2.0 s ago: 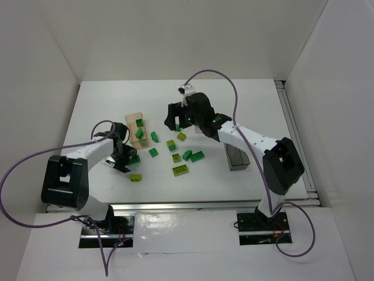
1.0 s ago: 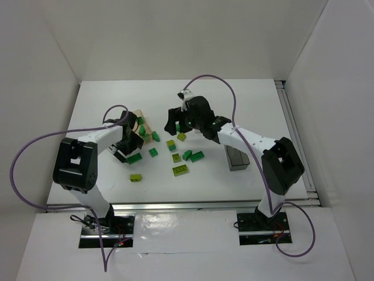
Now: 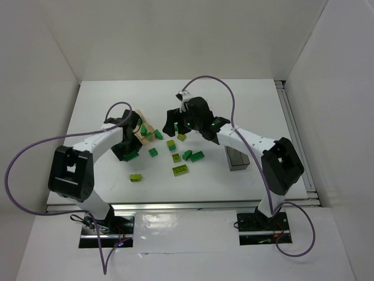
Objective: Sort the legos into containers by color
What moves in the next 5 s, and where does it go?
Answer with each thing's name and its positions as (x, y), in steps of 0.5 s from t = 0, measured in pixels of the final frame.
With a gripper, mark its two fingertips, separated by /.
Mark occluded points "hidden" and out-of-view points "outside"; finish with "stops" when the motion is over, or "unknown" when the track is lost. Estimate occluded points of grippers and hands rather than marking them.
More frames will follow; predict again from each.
long dark green brick: (131, 156) (133, 127) (139, 125) hidden hidden hidden hidden hidden hidden hidden hidden
small dark green square brick: (153, 152) (153, 152) (153, 152) (153, 152) (153, 152) (153, 152) (153, 152) (152, 150) (149, 144) (142, 132) (141, 134)
robot's left gripper: (124, 159)/(136, 151) (124, 131)/(135, 123) (127, 125)/(142, 115) (128, 130)/(140, 121) (138, 149)/(150, 140) (141, 153)/(154, 144) (146, 153)/(159, 144) (149, 155)/(157, 150) (146, 148)/(151, 144) (132, 128)/(142, 121) (148, 128)/(162, 123)
robot's right gripper: (163, 130)/(176, 126) (165, 132)/(179, 128) (168, 133)/(182, 128) (168, 136)/(181, 131) (181, 136)/(195, 132) (183, 135)/(197, 131) (184, 134)/(198, 131) (184, 135)/(198, 131) stops

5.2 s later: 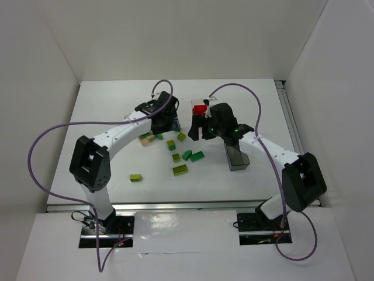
rounded dark green brick: (158, 135) (158, 135) (158, 135) (159, 135) (160, 132) (154, 125) (137, 122) (133, 131) hidden hidden hidden
small dark green square brick: (177, 128) (177, 128) (177, 128) (177, 128) (177, 128) (177, 128) (177, 128) (177, 128) (177, 128) (173, 126) (153, 117)
robot's left gripper: (161, 132)/(175, 128) (159, 132)/(172, 128) (148, 134)/(163, 128) (154, 135)/(167, 130) (158, 135)/(162, 134) (153, 121)/(156, 121) (130, 126)/(140, 122) (154, 123)/(171, 120) (168, 128)/(183, 128) (174, 125)/(182, 125) (163, 120)/(169, 120)
robot's right gripper: (189, 134)/(204, 131) (191, 132)/(205, 130) (191, 134)/(205, 131) (191, 135)/(205, 132) (193, 135)/(207, 132) (192, 135)/(207, 132) (192, 136)/(206, 133) (192, 136)/(206, 133) (197, 134)/(212, 131) stops

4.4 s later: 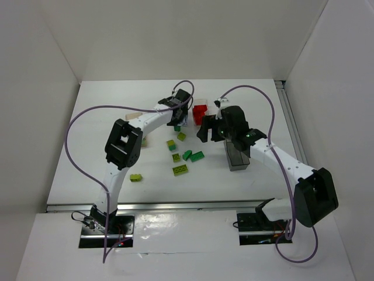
small dark green square brick: (177, 128) (158, 119) (142, 115) (138, 126) hidden hidden hidden hidden hidden hidden hidden
lime green brick: (171, 143) (171, 143) (171, 143) (171, 143) (171, 143) hidden (171, 142) (165, 138) (169, 129) (172, 127) hidden
small dark green brick: (172, 147) (172, 147) (172, 147) (172, 147) (172, 147) (173, 147) (172, 145) (167, 142) (170, 133) (173, 132) hidden
robot's left gripper: (173, 125)/(183, 125) (171, 124)/(176, 124) (135, 113)/(140, 111) (135, 122)/(148, 118) (157, 145)/(175, 141) (166, 145)/(179, 139) (169, 142)/(176, 139) (161, 138)/(166, 136) (168, 127)/(174, 126) stops
robot's right gripper: (198, 134)/(213, 131) (198, 134)/(213, 131) (198, 134)/(213, 132) (197, 135)/(212, 133) (199, 137)/(214, 135) (200, 136)/(215, 134) (200, 136)/(215, 134) (200, 137)/(216, 134) (181, 147)/(197, 140) (170, 142)/(185, 136) (169, 134)/(179, 131)

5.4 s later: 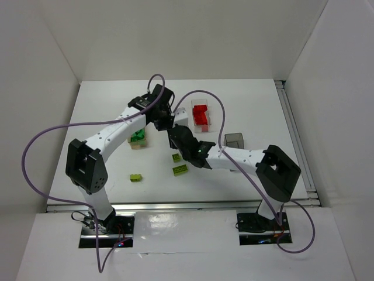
lime green brick: hidden (174, 129) (188, 133) (185, 133) (147, 118) (142, 106) (158, 109) (197, 126) (230, 137) (236, 147) (236, 150)
small dark green brick: hidden hidden hidden hidden (167, 134) (145, 130) (137, 129) stops
robot's left gripper: (168, 128)/(174, 126) (170, 129)/(176, 127) (183, 132)/(188, 131) (182, 133)/(187, 132) (132, 108)/(137, 105) (132, 102)/(137, 99) (139, 102)/(144, 100) (203, 131)/(208, 130) (236, 137)/(242, 137) (228, 138)/(243, 138) (190, 136)/(207, 138)
robot's right gripper: (171, 135)/(178, 133) (189, 147)/(196, 146) (222, 137)/(229, 138) (216, 135)/(223, 136) (163, 134)/(169, 132) (134, 134)/(143, 131) (160, 142)/(171, 137) (231, 136)/(249, 143) (253, 130)/(270, 142) (252, 129)/(269, 140) (244, 131)/(262, 140)

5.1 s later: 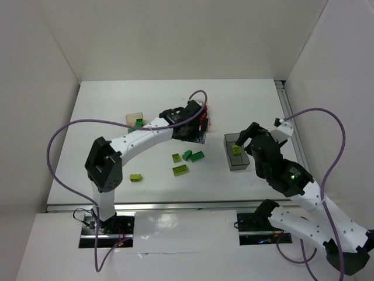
rounded dark green brick: (187, 155) (187, 155) (180, 148) (155, 126) (138, 128) (138, 128) (138, 128) (138, 128) (138, 128) hidden hidden
long dark green brick: (197, 156) (198, 158) (200, 163) (200, 163) (200, 163) hidden hidden hidden (200, 163) stops
rounded lime green brick: (136, 177) (136, 177) (136, 177) (136, 177) (136, 177) (136, 177) (136, 177) hidden hidden hidden (236, 160)
robot's left gripper: (185, 139)/(202, 142) (181, 149)/(190, 152) (184, 151)/(188, 152) (140, 119)/(145, 118) (129, 129)/(142, 124) (120, 117)/(135, 110) (102, 110)/(116, 101) (107, 115)/(121, 106) (151, 123)/(168, 121) (172, 134)/(189, 136) (184, 141)/(199, 147)
robot's right gripper: (242, 132)/(260, 140) (240, 131)/(258, 140) (241, 133)/(258, 142) (214, 145)/(233, 146) (200, 152)/(217, 150) (158, 177)/(169, 164) (135, 184)/(142, 170) (141, 175)/(144, 171) (219, 134)/(225, 134) (233, 138)/(246, 141) (228, 134)/(245, 137)

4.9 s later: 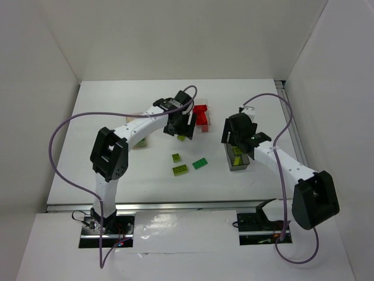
long dark green brick: (200, 163) (200, 163) (199, 163) (162, 123) (145, 122) (133, 125) (133, 125) (133, 125) hidden hidden hidden
small lime green square brick: (182, 136) hidden hidden (182, 136) hidden hidden hidden hidden hidden hidden (230, 142)
robot's left gripper: (175, 135)/(191, 139) (196, 159)/(207, 168) (199, 162)/(203, 165) (160, 123)/(165, 123) (130, 117)/(135, 116) (125, 119)/(140, 115) (122, 111)/(138, 105) (147, 131)/(164, 130) (149, 135)/(167, 134) (133, 125)/(152, 120) (129, 127)/(148, 122)
robot's right gripper: (227, 137)/(244, 140) (240, 126)/(256, 133) (242, 127)/(257, 135) (213, 139)/(230, 141) (178, 143)/(194, 138) (178, 140)/(193, 136) (178, 137)/(184, 135) (219, 126)/(226, 127) (229, 136)/(246, 140) (175, 159)/(193, 151) (169, 160)/(178, 156)

